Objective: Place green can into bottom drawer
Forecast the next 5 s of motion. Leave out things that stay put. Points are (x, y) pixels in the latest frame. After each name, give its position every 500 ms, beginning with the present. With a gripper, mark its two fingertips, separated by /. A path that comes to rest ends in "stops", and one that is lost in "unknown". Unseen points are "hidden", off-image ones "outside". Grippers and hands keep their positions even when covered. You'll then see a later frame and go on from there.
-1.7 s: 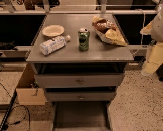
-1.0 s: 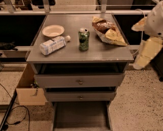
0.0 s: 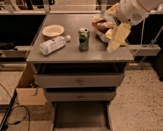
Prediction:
robot gripper: (110, 50)/(105, 14) (104, 46)/(101, 11) (98, 42)/(97, 8) (91, 42)/(93, 9) (87, 43)/(90, 12) (85, 43)/(87, 12) (83, 42)/(85, 13) (81, 45)/(85, 18) (80, 47)/(83, 25) (80, 44)/(81, 30) (79, 42)/(80, 32)

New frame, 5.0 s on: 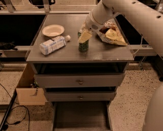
green can: (83, 41) (83, 41) (85, 40) (93, 39) (108, 38) (117, 43) (116, 45) (114, 52) (115, 66) (115, 77) (108, 83)
robot gripper: (79, 42)/(80, 32) (79, 42)/(80, 32) (82, 41)/(82, 31) (89, 40)/(90, 29) (104, 38)/(107, 27) (113, 44)/(117, 31) (112, 46)/(116, 33) (110, 53)/(114, 38) (112, 67)/(116, 52) (113, 78)/(118, 63) (105, 84)/(111, 70)

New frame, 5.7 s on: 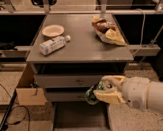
green can: (99, 92) (95, 98) (96, 100) (95, 100) (89, 101) (84, 103) (88, 107) (87, 105) (87, 103) (87, 105) (86, 106)
robot gripper: (94, 92)/(102, 79) (91, 98)/(99, 86) (92, 100)/(100, 89) (92, 100)/(99, 90) (86, 101)/(93, 92) (81, 103)/(88, 95) (85, 106)/(92, 99) (85, 104)/(91, 98) (84, 102)/(91, 96) (84, 104)/(90, 98) (83, 106)/(89, 100)

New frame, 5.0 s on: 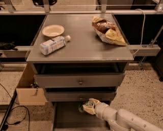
green can: (86, 106) (83, 111) (79, 113) (79, 112) (78, 114) (78, 116) (78, 116) (78, 117) (78, 119) stops
robot gripper: (83, 106)/(89, 100) (80, 111)/(86, 105) (77, 113)/(82, 106) (77, 112)/(82, 106) (75, 114)/(81, 107) (76, 115)/(81, 109) (76, 115)/(80, 110) (76, 117)/(81, 112) (76, 118)/(81, 113) (76, 118)/(81, 113) (75, 121)/(84, 112)

